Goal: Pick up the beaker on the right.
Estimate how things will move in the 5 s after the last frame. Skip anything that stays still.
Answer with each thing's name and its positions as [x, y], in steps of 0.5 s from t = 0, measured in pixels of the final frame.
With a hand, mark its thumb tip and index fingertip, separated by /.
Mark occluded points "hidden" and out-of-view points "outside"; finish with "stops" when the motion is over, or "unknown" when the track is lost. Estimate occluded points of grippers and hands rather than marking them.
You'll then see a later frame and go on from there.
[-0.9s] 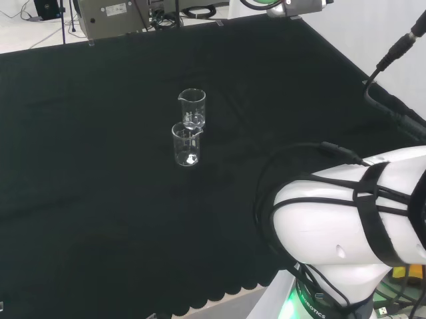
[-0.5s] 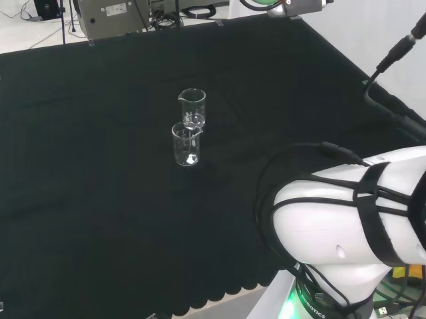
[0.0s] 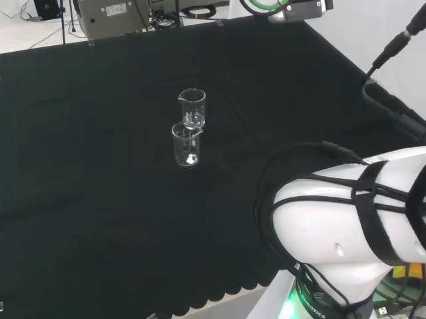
white and black robot hand: outside [218, 8]/[230, 0] [216, 38]/[227, 7] [214, 60]/[221, 29] [207, 72]/[212, 47] [208, 90]/[210, 66] [206, 99]/[206, 74] [201, 104]/[200, 79] [196, 107]/[194, 81] [191, 109]/[189, 83] [189, 110]/[188, 85]

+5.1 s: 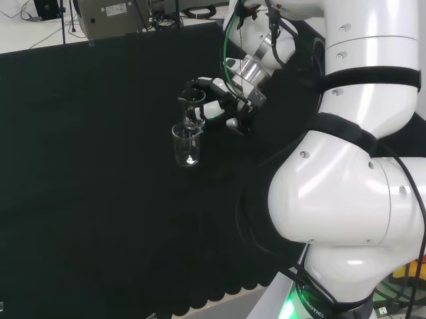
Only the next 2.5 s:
clear glass beaker: [193, 109] [193, 109] [194, 108] [196, 100] [203, 80] [215, 79]
white and black robot hand: [189, 110]/[188, 85] [188, 111]/[184, 91] [187, 112]/[185, 95] [188, 105]/[187, 88] [195, 87]/[193, 69] [208, 85]/[204, 68]

